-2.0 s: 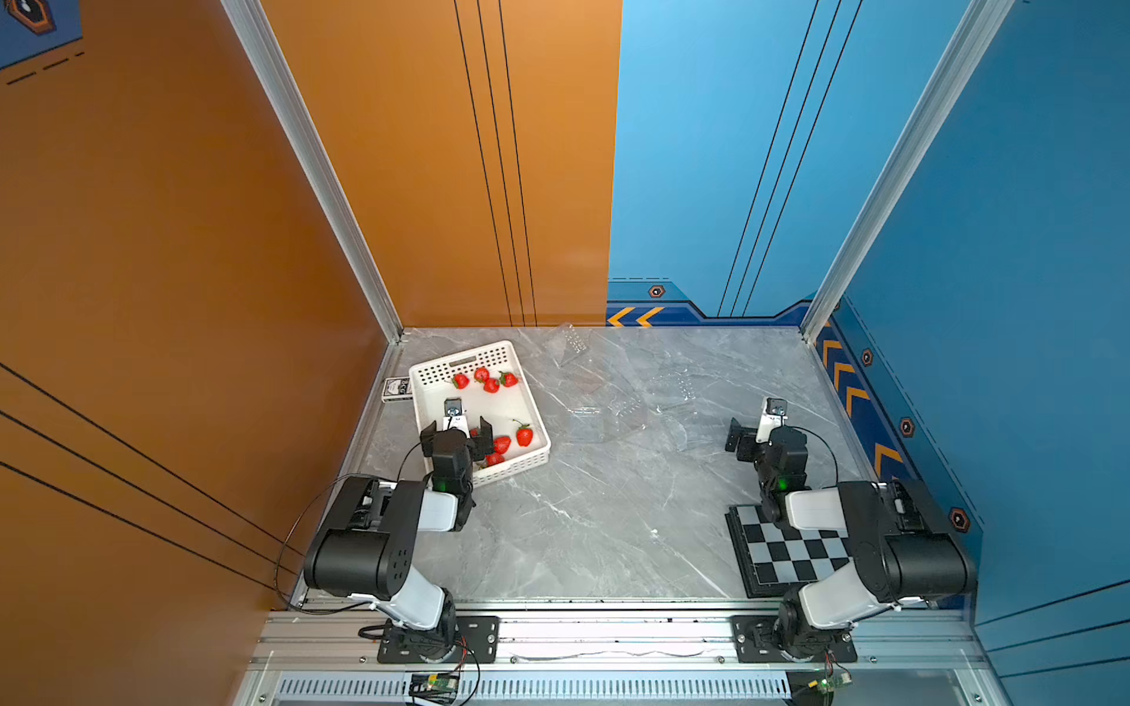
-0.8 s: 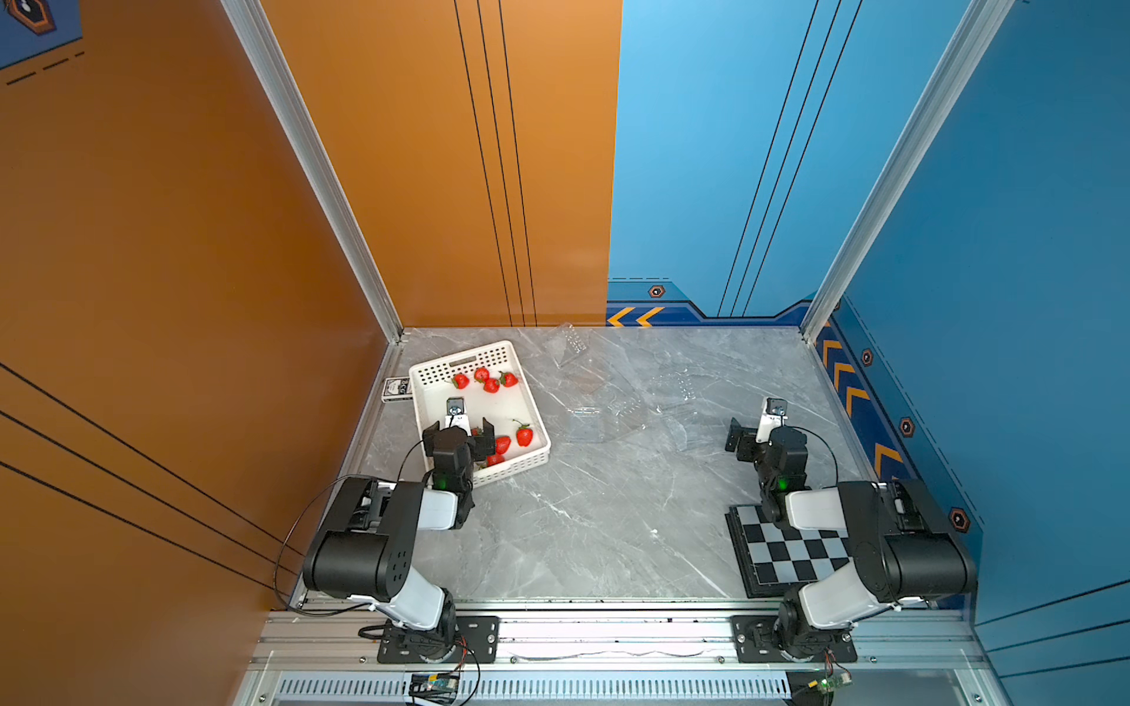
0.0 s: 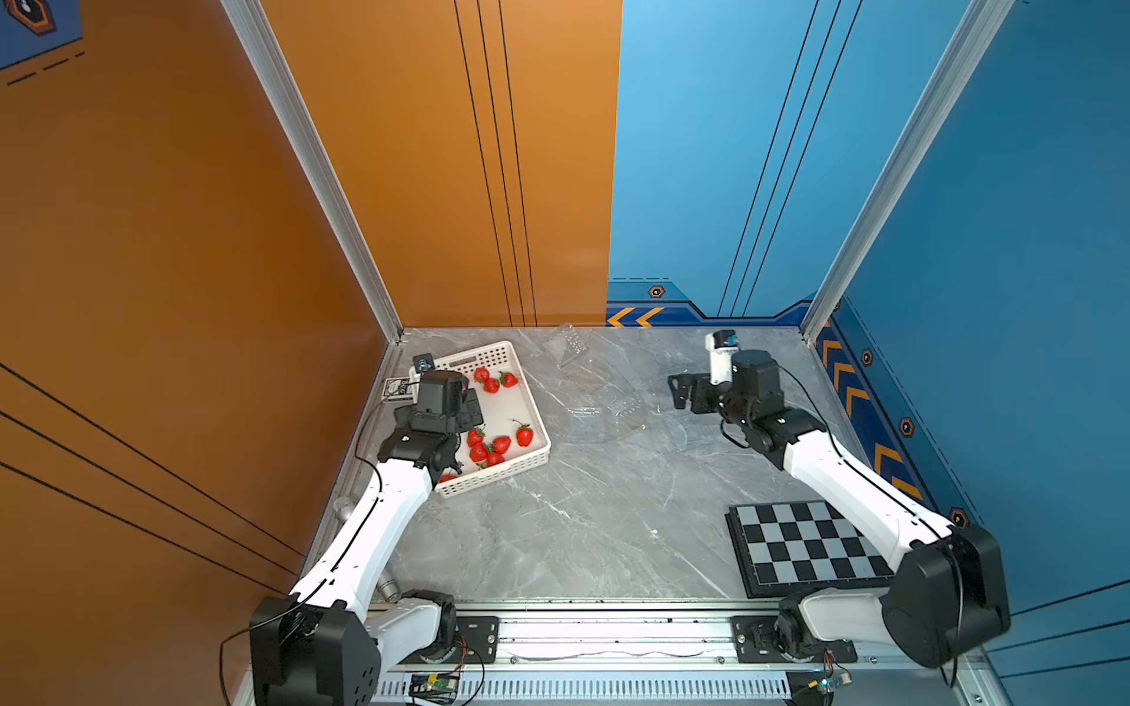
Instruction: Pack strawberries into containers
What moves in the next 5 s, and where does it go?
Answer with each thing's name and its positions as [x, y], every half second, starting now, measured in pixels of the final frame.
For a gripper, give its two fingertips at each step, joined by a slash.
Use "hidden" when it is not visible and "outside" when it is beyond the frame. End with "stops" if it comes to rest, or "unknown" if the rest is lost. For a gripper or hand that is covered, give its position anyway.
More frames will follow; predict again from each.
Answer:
white plastic basket: [478, 417] [478, 417] [478, 417] [479, 417] [481, 416] [483, 413] [488, 406] [506, 396] [567, 380] [661, 383] [728, 395]
red strawberry: [501, 443] [501, 443] [501, 443] [502, 443] [504, 442] [507, 437] [516, 427] [533, 418] [583, 409] [665, 416] [732, 430]
red strawberry: [478, 452] [478, 452] [478, 452] [479, 452] [481, 451] [483, 448] [489, 440] [504, 431] [554, 418] [635, 420] [698, 431]
red strawberry: [493, 459] [493, 459] [493, 459] [493, 459] [495, 457] [499, 453] [507, 442] [524, 433] [573, 424] [655, 430] [718, 443]
robot's left gripper: [415, 412]/[463, 399] [379, 465]/[417, 438] [400, 459]/[425, 439] [413, 445]/[429, 432] [423, 440]/[434, 432] [432, 438]/[436, 435] [438, 435]/[439, 434] [449, 423]/[451, 421] [503, 402]/[505, 402] [602, 395]/[604, 394] [661, 399]/[663, 399]
robot's right gripper: [670, 379]/[710, 377] [555, 406]/[588, 396] [535, 421]/[562, 411] [533, 419]/[555, 409] [533, 420]/[552, 409] [534, 409]/[543, 405] [541, 404]/[542, 403] [555, 390]/[557, 389] [614, 381]/[616, 381] [717, 398]/[719, 399] [785, 414]/[787, 415]

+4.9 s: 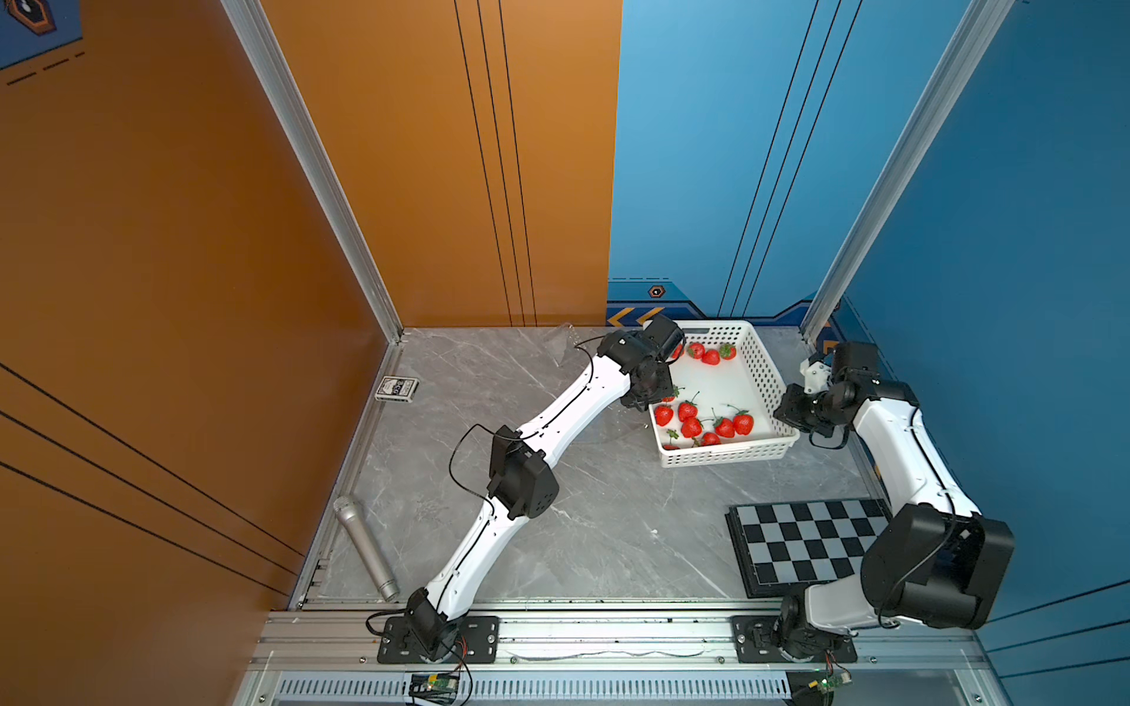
white plastic basket: [720, 392] [757, 408] [774, 415] [787, 418] [789, 415] [789, 397] [786, 404] [782, 411] stops
red strawberry: [724, 427] [765, 443] [779, 451] [791, 454] [791, 448] [775, 413] [774, 423] [773, 433] [772, 443] stops
red strawberry: [690, 427] [731, 445] [745, 451] [757, 452] [761, 448] [745, 409] [743, 417] [740, 424] stops
red strawberry: [710, 439] [752, 455] [765, 463] [779, 464] [779, 461] [757, 422] [755, 430] [752, 438] [749, 447] stops
robot's left gripper: [653, 398]/[655, 397] [693, 417]/[694, 417] [709, 428]/[711, 427] [725, 419]/[730, 418] [727, 419]/[734, 417] [723, 427]/[734, 424] [717, 426]/[727, 424] [723, 442]/[731, 440] [700, 454]/[727, 451] [688, 436]/[716, 435] [635, 423]/[664, 421]
robot's right gripper: [775, 413]/[777, 414] [816, 426]/[818, 427] [828, 442]/[830, 444] [844, 446]/[845, 447] [846, 439]/[847, 440] [841, 428]/[842, 430] [828, 431]/[830, 432] [827, 439]/[844, 449] [813, 423]/[840, 436] [827, 393]/[857, 405] [777, 374]/[809, 381]

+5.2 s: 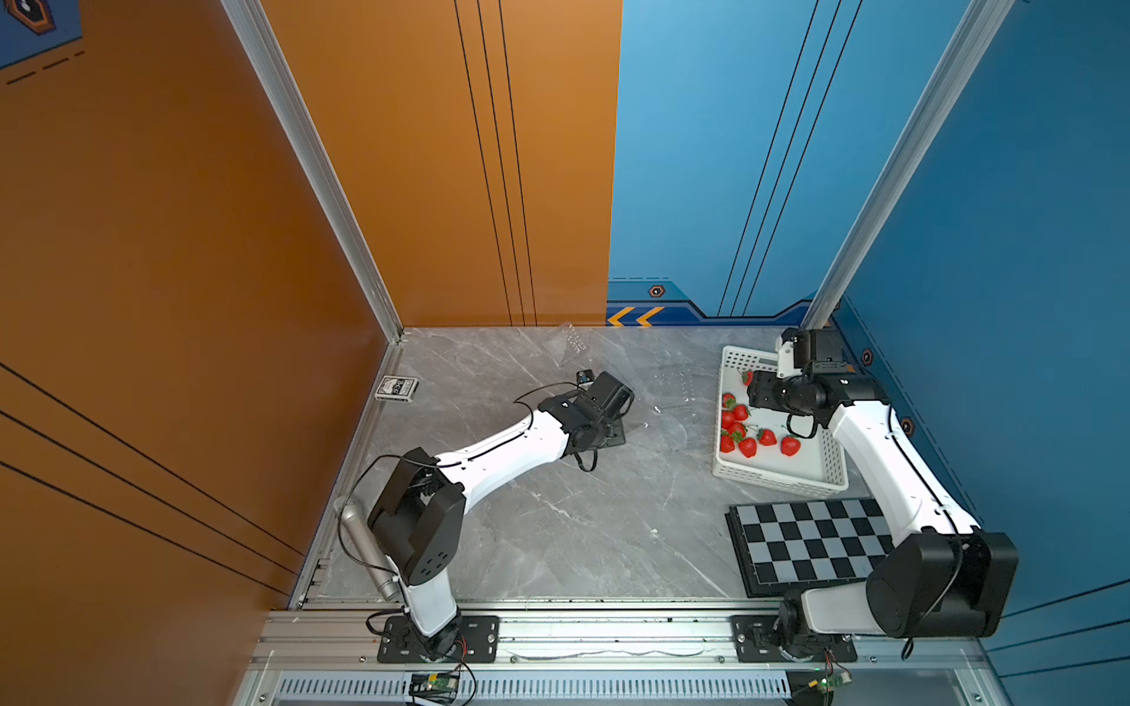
red strawberry: [766, 438] [768, 443] [768, 443] [768, 443] [767, 443] [766, 443] [767, 445] hidden hidden hidden [627, 417]
robot's left gripper: [593, 435]/[618, 431] [564, 447]/[588, 440] [573, 452]/[597, 446] [576, 451]/[600, 445] [578, 452]/[602, 445] [578, 454]/[602, 448] [579, 454]/[602, 448] [575, 452]/[599, 446] [558, 433]/[580, 425] [527, 440]/[549, 430] [528, 441]/[549, 431]
robot's right gripper: [749, 389]/[780, 394] [752, 419]/[778, 425] [758, 440]/[783, 447] [759, 442]/[784, 449] [754, 437]/[777, 443] [756, 439]/[774, 444] [758, 440]/[773, 444] [768, 426]/[784, 432] [712, 390]/[728, 394] [620, 401]/[635, 400] [617, 413]/[632, 411]

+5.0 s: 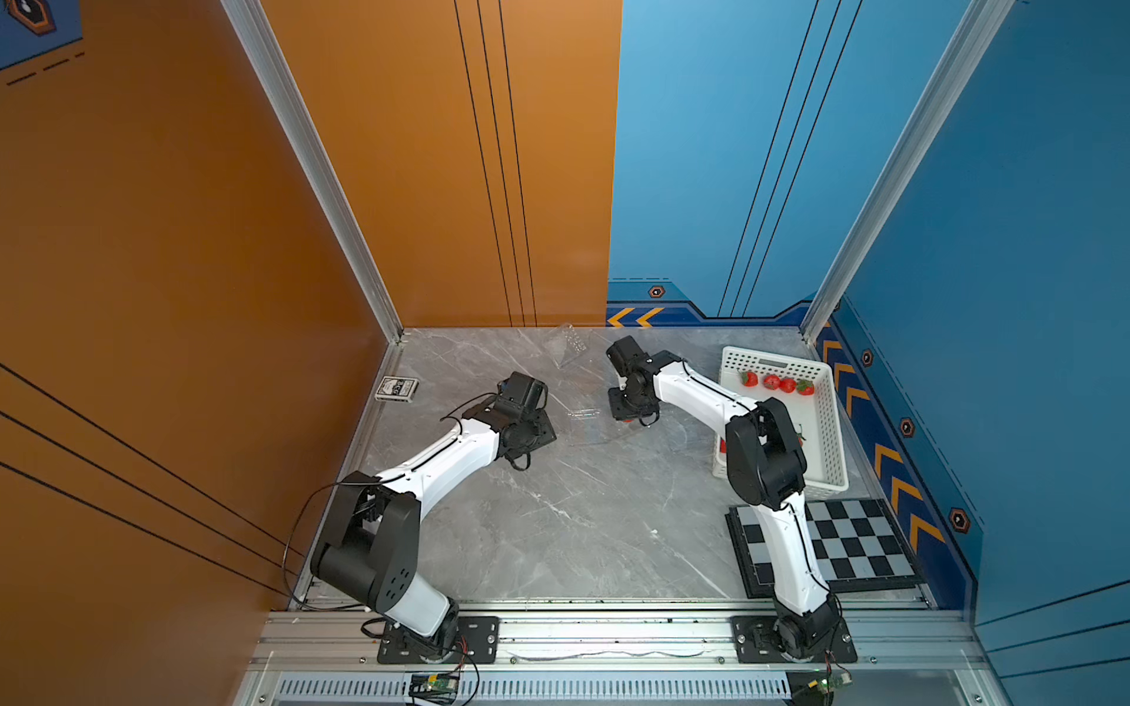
red strawberry: [627, 417] [625, 426] [616, 441] stops
clear plastic clamshell container: [604, 422] [602, 424] [595, 437] stops
robot's left gripper: [528, 441]/[549, 431] [529, 442]/[551, 432] [525, 449]/[547, 439] [523, 451]/[546, 440] [519, 449]/[542, 439] [582, 425]/[609, 419] [630, 432]/[656, 431] [627, 428]/[653, 427] [626, 428]/[651, 427] [619, 429]/[644, 427] [616, 431]/[641, 429]
robot's right gripper: [617, 413]/[632, 411] [618, 424]/[632, 421] [601, 445]/[615, 440] [602, 445]/[625, 439] [610, 415]/[634, 409] [722, 390]/[750, 397] [739, 422]/[763, 432] [726, 427]/[747, 436] [725, 425]/[744, 432] stops

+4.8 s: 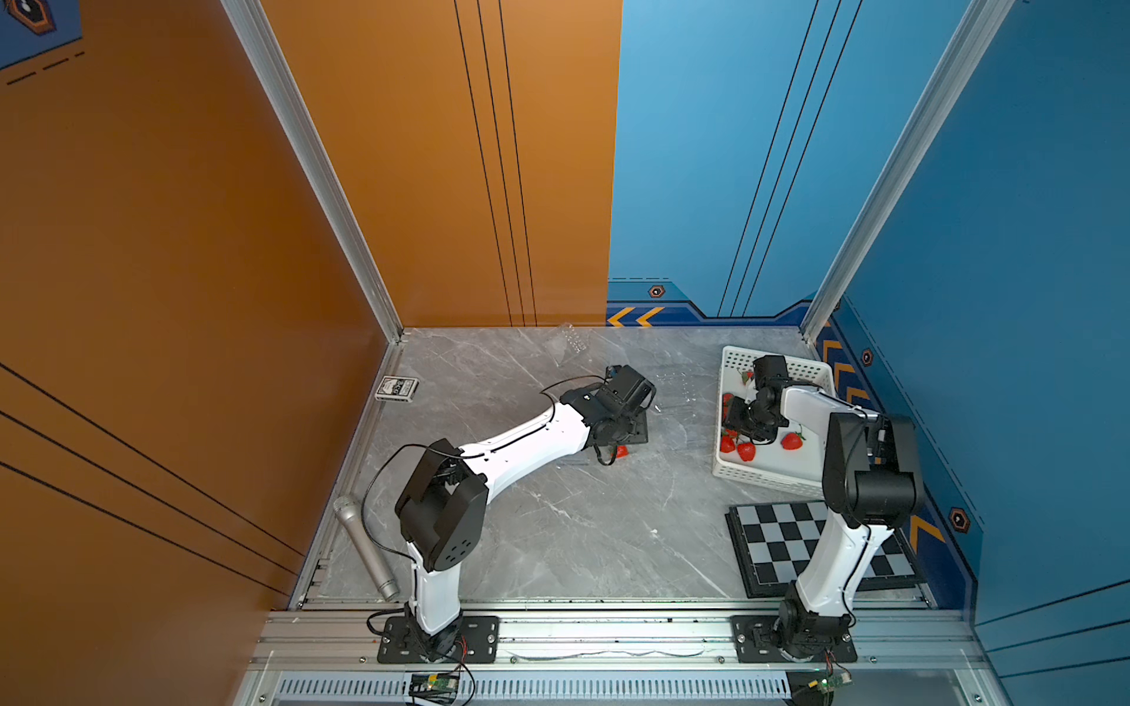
red strawberry: [734, 432] [734, 432] hidden hidden [611, 429] [602, 433] [602, 438] [602, 440] [602, 441] [602, 441] hidden
robot's left gripper: [617, 430]/[642, 428] [611, 432]/[636, 429] [588, 429]/[612, 425] [546, 432]/[570, 425] [522, 451]/[547, 442] [518, 454]/[543, 445] [518, 456]/[543, 447] [518, 456]/[543, 447] [518, 456]/[543, 446] [564, 438]/[591, 433] [633, 433]/[660, 434]
robot's right gripper: [723, 424]/[740, 431] [724, 426]/[738, 432] [734, 408]/[749, 415] [664, 388]/[680, 389] [605, 424]/[620, 423] [593, 427]/[607, 428] [593, 433]/[608, 434] [592, 433]/[611, 434] [609, 400]/[632, 401] [702, 404]/[728, 410] [747, 434]/[772, 446]

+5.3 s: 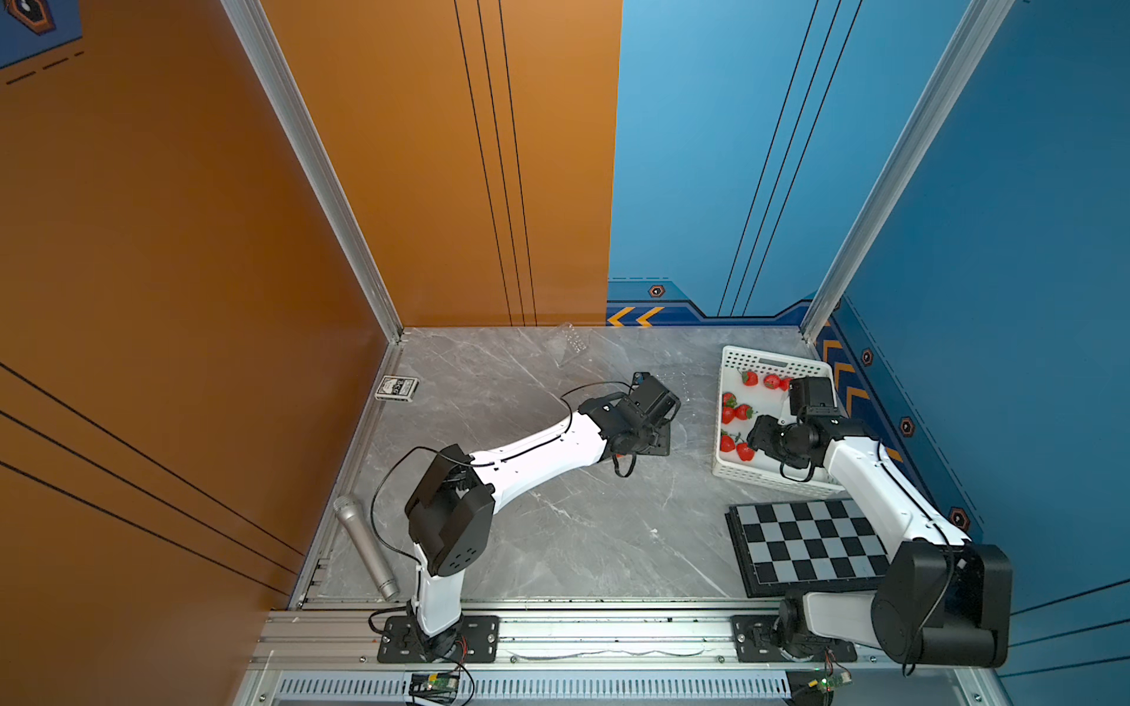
red strawberry: [747, 452] [746, 453] [745, 455] [745, 455] [745, 456] [749, 453] [759, 443] hidden hidden hidden [616, 436]
robot's left gripper: [640, 438]/[666, 439] [641, 439]/[668, 441] [636, 435]/[663, 436] [631, 435]/[657, 436] [631, 435]/[656, 436] [625, 438]/[650, 438] [620, 435]/[645, 435] [612, 433]/[638, 433] [572, 430]/[597, 427] [537, 439]/[562, 432] [531, 440]/[556, 433]
robot's right gripper: [749, 438]/[774, 449] [744, 450]/[769, 461] [735, 451]/[760, 460] [734, 448]/[757, 456] [736, 452]/[753, 458] [736, 451]/[753, 457] [749, 438]/[766, 445] [758, 429]/[775, 436] [705, 413]/[722, 417] [625, 428]/[642, 428] [611, 434]/[626, 434]

